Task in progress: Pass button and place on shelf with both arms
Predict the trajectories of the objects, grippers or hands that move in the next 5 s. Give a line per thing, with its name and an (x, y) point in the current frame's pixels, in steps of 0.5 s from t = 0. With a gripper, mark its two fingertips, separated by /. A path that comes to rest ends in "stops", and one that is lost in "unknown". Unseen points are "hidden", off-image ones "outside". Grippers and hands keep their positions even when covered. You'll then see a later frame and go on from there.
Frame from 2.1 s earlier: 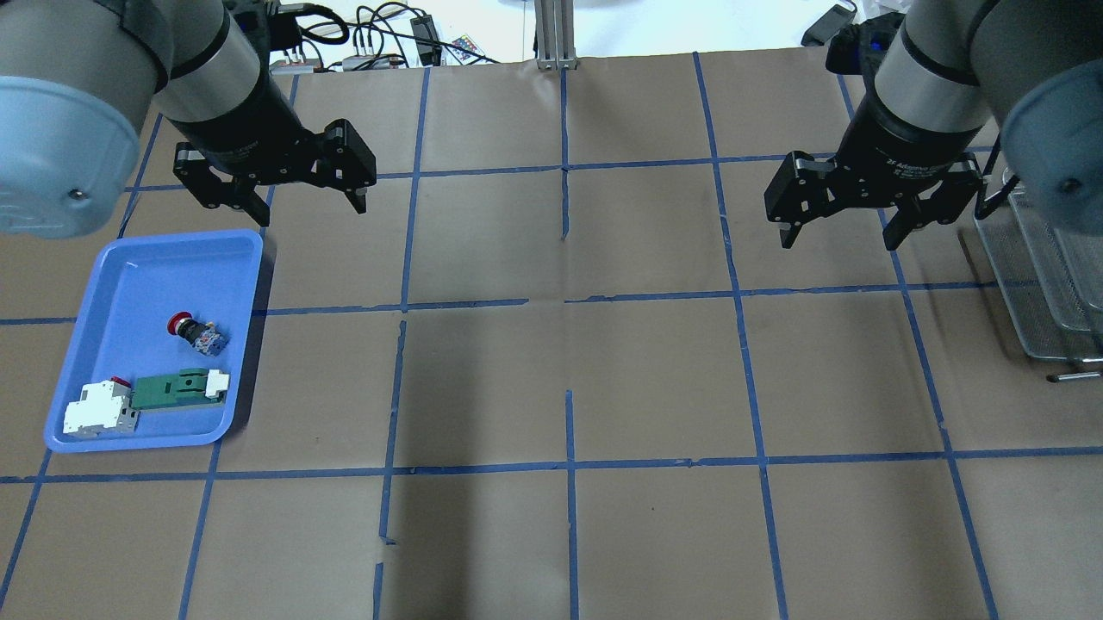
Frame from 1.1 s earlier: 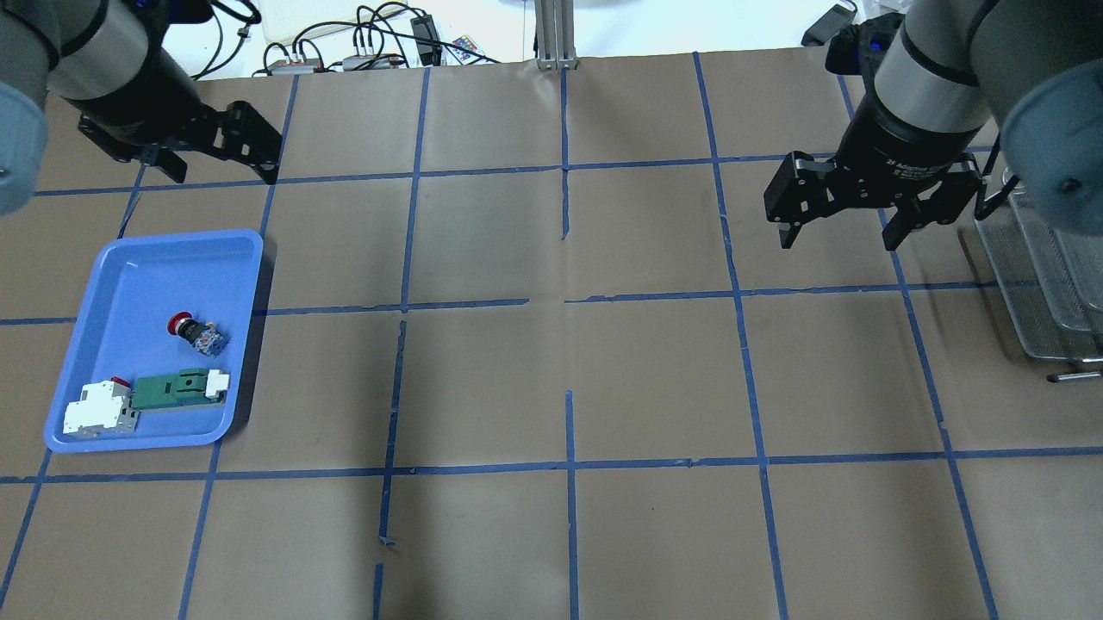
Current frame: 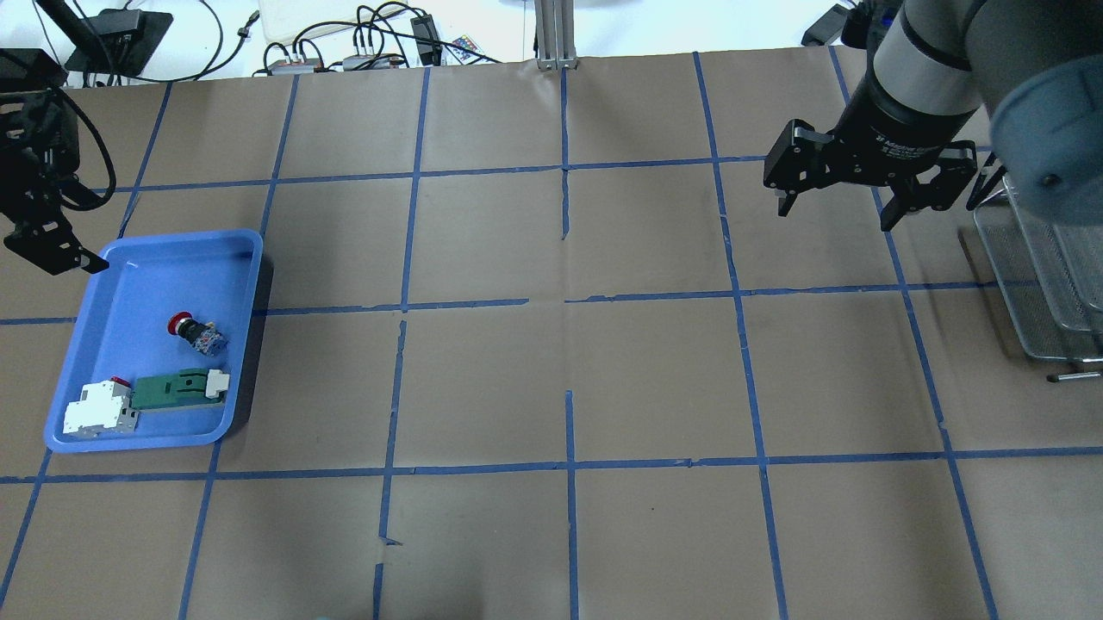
red push button: (196, 332) (196, 332) (196, 332) (196, 332) (196, 332) (195, 331) (193, 331) (193, 322) (196, 314) (228, 305) (307, 286)
robot's left gripper: (97, 209)/(102, 268) (136, 244)/(105, 300) (175, 278)/(136, 326) (191, 304)/(154, 349) (194, 308)/(159, 351) (194, 311)/(163, 349) (184, 312)/(168, 333) (187, 301)/(172, 323) (192, 296)/(178, 319) (215, 294)/(203, 318) (290, 276)/(282, 300)
robot's right gripper: (787, 210)/(881, 223) (793, 195)/(884, 225) (802, 187)/(877, 244) (796, 184)/(843, 259) (794, 182)/(831, 261) stops

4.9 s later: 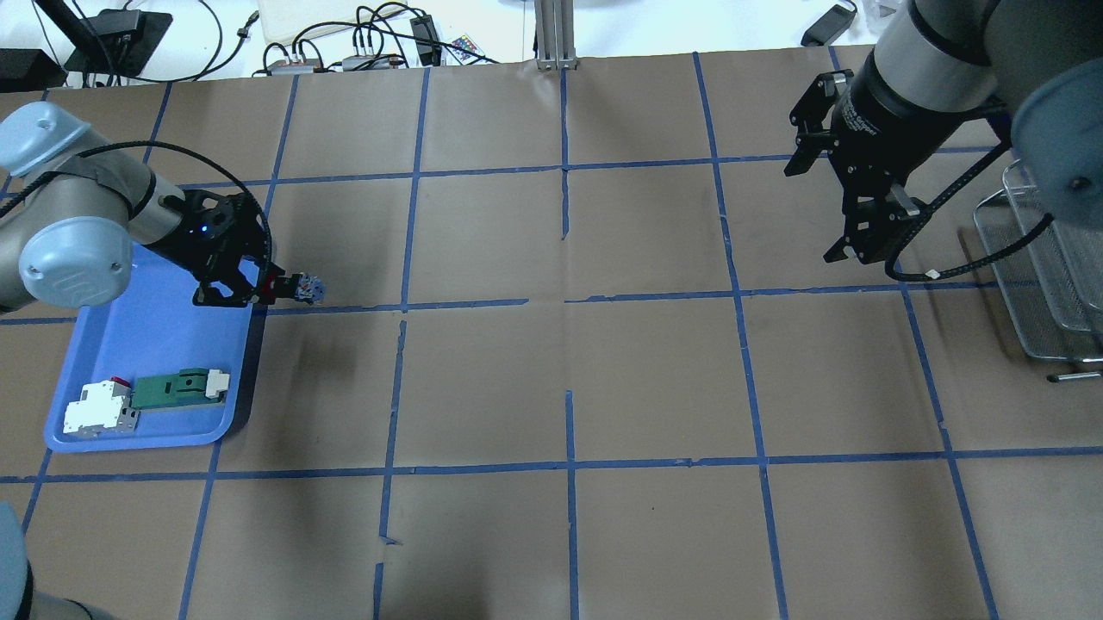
red push button: (293, 288) (412, 274) (481, 261) (587, 230) (622, 214) (633, 201) (644, 197) (645, 193) (647, 184) (649, 178) (653, 173)
robot's left gripper: (279, 277)/(271, 302) (391, 267)/(387, 292) (496, 248)/(494, 275) (567, 225)/(569, 255) (600, 213)/(603, 244) (613, 199)/(618, 230) (619, 197)/(624, 229) (619, 195)/(624, 227) (620, 186)/(626, 218) (621, 181)/(628, 212) (625, 176)/(632, 208)
robot's right gripper: (797, 177)/(833, 256) (800, 158)/(836, 239) (796, 143)/(829, 223) (784, 151)/(805, 225) (778, 145)/(796, 219) (785, 158)/(814, 234) (771, 158)/(849, 216) (760, 162)/(851, 184) (744, 175)/(827, 159) (735, 185)/(787, 127) (719, 193)/(744, 121)

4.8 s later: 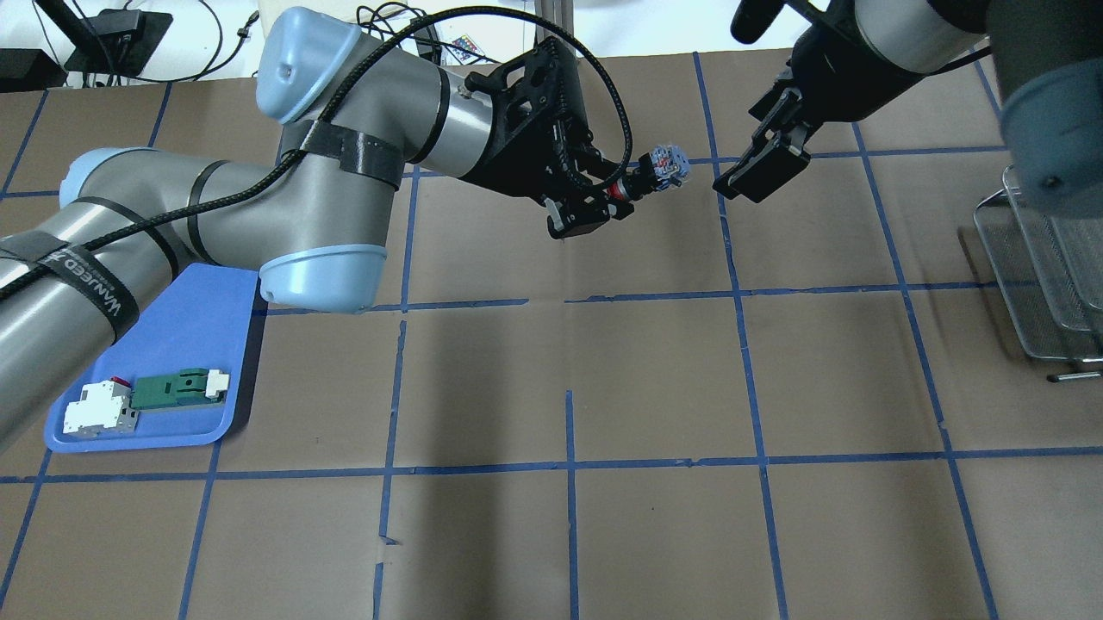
red push button: (651, 174) (655, 172) (659, 171) (670, 169) (674, 157) (675, 155) (677, 154) (679, 157) (683, 163) (689, 164) (713, 161)
robot's left gripper: (624, 178)/(630, 210) (627, 175)/(634, 207) (635, 177)/(642, 209) (642, 174)/(649, 207) (647, 160)/(655, 193) (649, 159)/(657, 193) (648, 160)/(656, 195) (648, 158)/(657, 193) (651, 162)/(660, 198) (655, 166)/(667, 201) (627, 138)/(665, 206)
robot's right gripper: (722, 189)/(756, 120) (717, 195)/(733, 122) (713, 176)/(724, 106) (708, 184)/(708, 109) (706, 195)/(703, 118) (699, 198)/(694, 120) (696, 198)/(691, 128) (682, 198)/(677, 131) (681, 185)/(678, 146) (690, 181)/(688, 145) (713, 179)/(710, 142)

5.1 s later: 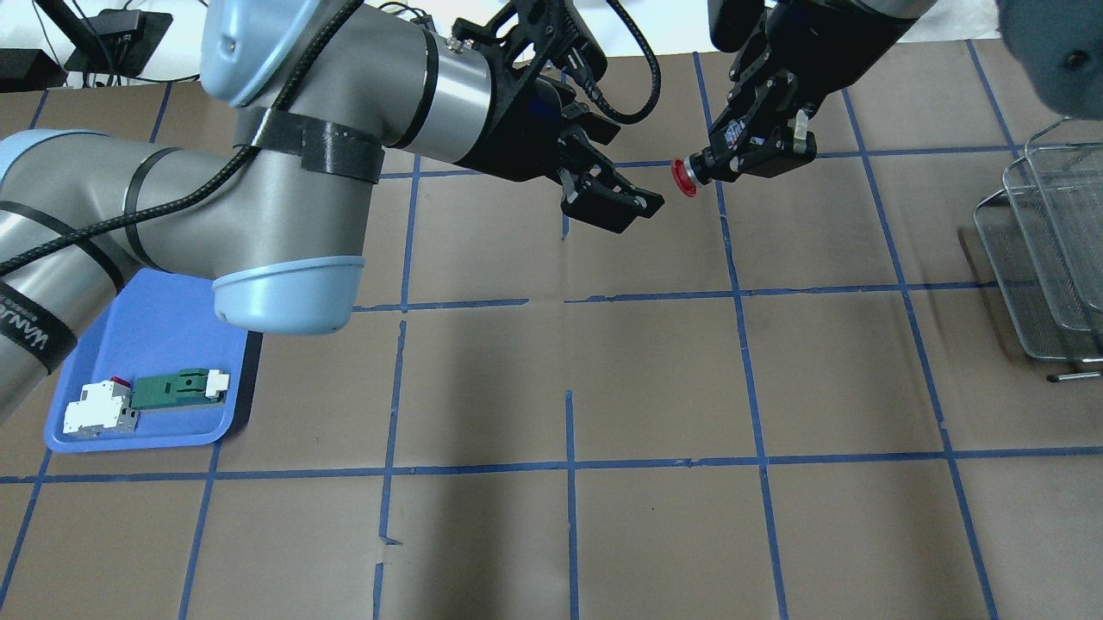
red push button: (717, 160) (849, 125) (1027, 105) (1091, 145) (1100, 172) (1100, 189) hidden hidden hidden hidden hidden
robot's left gripper: (618, 138)/(658, 205) (499, 178)/(555, 218) (343, 184)/(412, 198) (289, 203)/(367, 204) (262, 216)/(345, 217) (262, 215)/(345, 216) (264, 213)/(347, 213) stops
robot's right gripper: (719, 177)/(716, 141) (826, 140)/(826, 104) (1045, 106)/(1055, 74) outside outside outside outside (1085, 159)/outside (840, 159)/(935, 168) (761, 220)/(857, 228) (793, 224)/(891, 234)

